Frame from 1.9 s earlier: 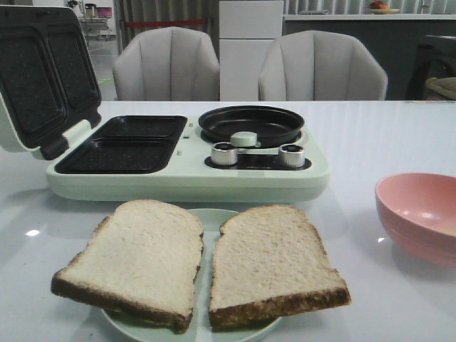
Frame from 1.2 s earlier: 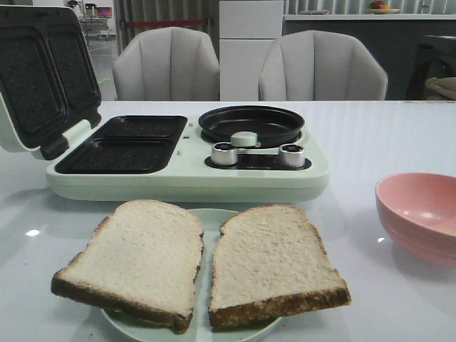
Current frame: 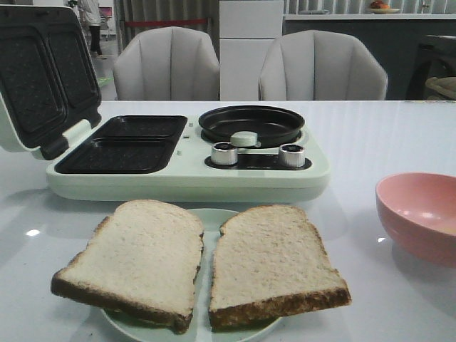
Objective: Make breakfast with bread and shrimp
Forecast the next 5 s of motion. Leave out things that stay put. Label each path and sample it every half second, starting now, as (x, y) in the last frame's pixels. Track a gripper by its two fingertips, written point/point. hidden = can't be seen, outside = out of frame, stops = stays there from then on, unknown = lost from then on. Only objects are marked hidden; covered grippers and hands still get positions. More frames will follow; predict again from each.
pale bread slice: (134, 264) (134, 264) (134, 264) (134, 264) (134, 264) (134, 264) (150, 251) (128, 121) (132, 49) (146, 61) (147, 96)
robot's left gripper: outside outside outside outside (66, 243)/(42, 325) (103, 235)/(82, 301) (104, 260)/(96, 284) (67, 105)/(67, 131) (76, 18)/(79, 39) (113, 48)/(115, 62) (114, 97)/(115, 109)

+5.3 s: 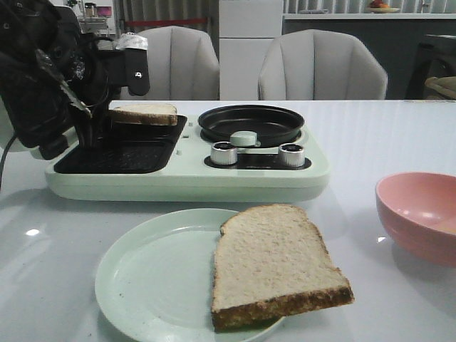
darker bread slice: (276, 266) (276, 266) (276, 266) (276, 266) (276, 266) (276, 266) (276, 266) (276, 251) (274, 212) (180, 75) (149, 106)
robot's left gripper: (114, 100)/(116, 126) (107, 71)/(109, 109) (72, 26)/(84, 82) (6, 104)/(11, 161) outside outside stops
robot's right gripper: outside outside outside outside outside (411, 157)/outside (300, 245)/(348, 269) (279, 253)/(314, 271) (281, 188)/(302, 200) (193, 42)/(211, 58) (113, 90)/(128, 101)

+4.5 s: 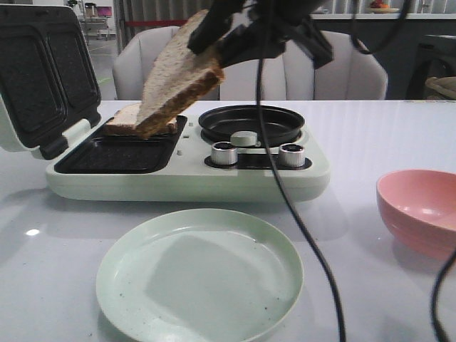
darker bread slice: (180, 75) (149, 107) (122, 136) (123, 143) stops
mint sandwich maker lid: (44, 80) (44, 80) (44, 80) (44, 80) (44, 80) (44, 80) (44, 80) (44, 80) (44, 80) (59, 85) (98, 100)
robot's left gripper: outside outside outside outside outside outside outside outside outside outside (23, 50)/(30, 46)
robot's right gripper: (192, 42)/(210, 58) (113, 90)/(128, 102) (127, 107)/(162, 131) (190, 58)/(231, 68) (360, 78)/(403, 74) outside outside stops

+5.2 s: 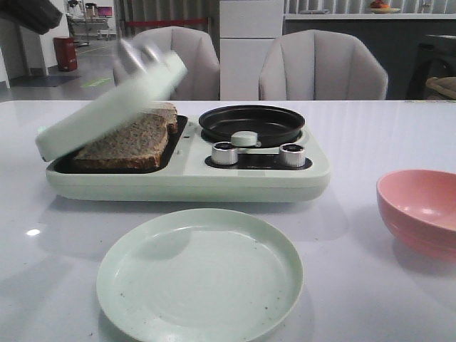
mint sandwich maker lid: (113, 105) (121, 129) stops
pink bowl: (431, 214) (431, 214) (431, 214) (431, 214) (431, 214) (423, 210) (394, 114) (337, 28) (281, 11) (262, 20) (262, 32)
orange shrimp: hidden hidden hidden hidden hidden hidden (364, 71) (330, 52) (278, 40) (255, 68) (248, 110)
robot's left gripper: (54, 37)/(61, 33) (128, 10)/(136, 5) outside outside outside outside outside outside outside stops

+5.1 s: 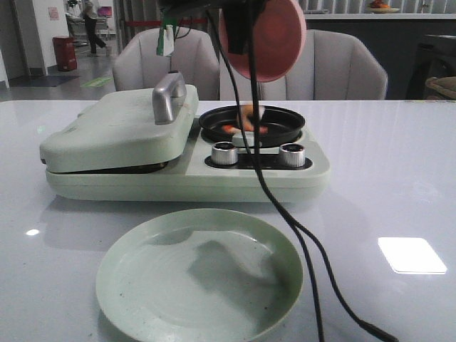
pink bowl: (262, 36) (265, 25) (416, 4) (446, 123) (435, 188) (430, 210) stops
orange shrimp: (246, 122) (244, 134) stops

